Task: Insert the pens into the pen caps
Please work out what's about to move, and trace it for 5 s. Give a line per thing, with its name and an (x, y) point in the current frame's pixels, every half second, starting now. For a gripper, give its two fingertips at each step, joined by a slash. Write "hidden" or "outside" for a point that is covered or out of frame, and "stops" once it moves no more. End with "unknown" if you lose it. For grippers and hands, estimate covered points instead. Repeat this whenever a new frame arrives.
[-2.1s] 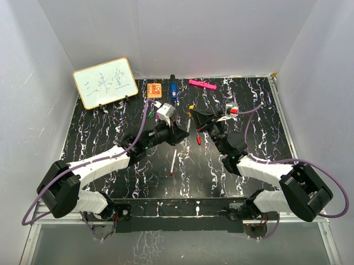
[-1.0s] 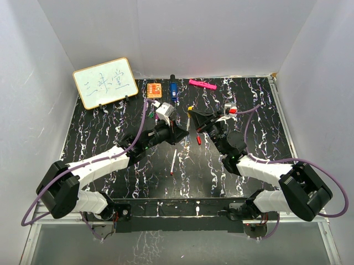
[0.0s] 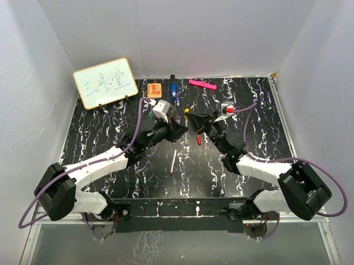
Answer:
white pen with yellow end: (186, 128) (184, 126) (181, 124) (176, 125) (169, 132) (170, 124) (170, 126) stops
yellow pen cap: (186, 114) (184, 113) (181, 111) (176, 111) (170, 120) (172, 112) (172, 116) stops
robot's left gripper: (186, 126)/(187, 126) (184, 124)/(185, 124) (182, 124)/(183, 125) (177, 125)/(178, 125) (166, 131)/(168, 131) (170, 122)/(172, 122) (168, 125)/(170, 126) (165, 124)/(171, 124) (167, 135)/(172, 136) (168, 156)/(175, 158) (169, 159)/(175, 162)
robot's right gripper: (186, 113)/(187, 112) (184, 112)/(185, 112) (183, 114)/(184, 113) (176, 110)/(182, 108) (189, 102)/(205, 101) (196, 103)/(212, 104) (196, 106)/(212, 107) (194, 109)/(213, 110) (211, 110)/(221, 113) (209, 115)/(218, 118) (208, 115)/(218, 118)

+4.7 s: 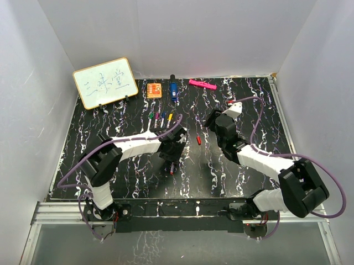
white pen with red end: (174, 162) (173, 162) (173, 161) (172, 161) (170, 161) (169, 161) (167, 158) (164, 146) (165, 139) (166, 135) (166, 135)
robot's left gripper: (169, 160)/(177, 162) (168, 159)/(174, 161) (168, 159)/(173, 161) (169, 160)/(173, 162) (168, 163)/(171, 164) (168, 163)/(170, 164) (166, 160)/(167, 161) (164, 148)/(165, 149) (163, 140)/(165, 141) (166, 137)/(168, 137) (166, 136)/(168, 137)
robot's right gripper: (209, 115)/(218, 117) (208, 115)/(217, 118) (208, 115)/(217, 118) (207, 116)/(216, 118) (207, 116)/(216, 119) (207, 117)/(215, 120) (203, 126)/(210, 127) (196, 132)/(204, 132) (195, 136)/(202, 136) (197, 137)/(202, 137) (194, 139)/(198, 139)

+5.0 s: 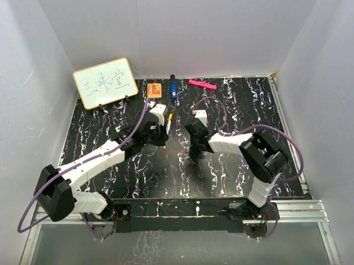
white pen with red end: (166, 135) (168, 135) (175, 137) (188, 136) (191, 137) (192, 137) (192, 135) (192, 135) stops
robot's left gripper: (166, 136)/(168, 137) (166, 137)/(168, 137) (174, 139)/(175, 140) (189, 138)/(190, 139) (192, 139)/(193, 140) (193, 140)/(194, 140) (193, 137)/(194, 137) (193, 137)/(194, 138) (193, 137)/(194, 137) (192, 135)/(193, 136) (191, 133)/(192, 133)
robot's right gripper: (194, 139)/(197, 139) (196, 139)/(197, 139) (198, 111)/(200, 111) (197, 110)/(199, 110) (195, 108)/(197, 108) (195, 108)/(197, 108) (195, 108)/(197, 108) (195, 108)/(196, 108) (195, 110)/(196, 110) (192, 113)/(194, 113) (191, 115)/(192, 114)

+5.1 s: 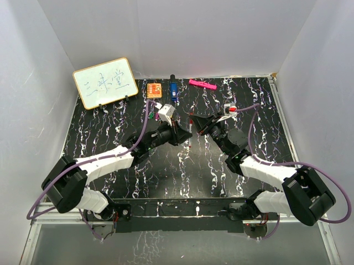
white pen with red end: (190, 132) (188, 131) (181, 115) (176, 107) (175, 113) (178, 124) (177, 128) (174, 128) (176, 128) (180, 129) (180, 129)
red pen cap: (191, 119) (188, 117) (176, 103) (169, 97) (169, 103) (178, 112) (179, 117) (178, 117) (179, 118) (183, 119) (184, 119)
robot's left gripper: (190, 132)/(191, 133) (188, 130)/(189, 130) (182, 122)/(184, 123) (177, 104)/(178, 104) (175, 114)/(176, 115) (178, 131)/(180, 131) (174, 131)/(176, 131) (172, 128)/(174, 128) (174, 128)/(178, 128) (171, 125)/(184, 126) (173, 105)/(182, 106)
robot's right gripper: (191, 115)/(192, 115) (188, 115)/(190, 114) (182, 122)/(183, 122) (182, 137)/(183, 137) (188, 122)/(196, 120) (197, 117)/(206, 117) (197, 118)/(206, 117) (195, 119)/(205, 119) (195, 120)/(205, 119) (195, 120)/(205, 119) (198, 118)/(208, 119)

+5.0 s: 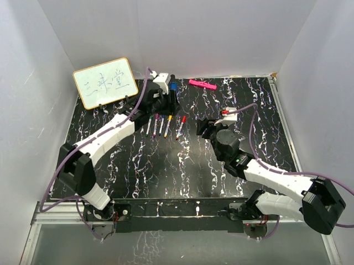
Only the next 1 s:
robot's left gripper: (172, 106)/(180, 107) (113, 109)/(128, 104) (105, 117)/(123, 109)
robot's right gripper: (199, 118)/(209, 119) (234, 109)/(249, 118) (245, 111)/(260, 125)

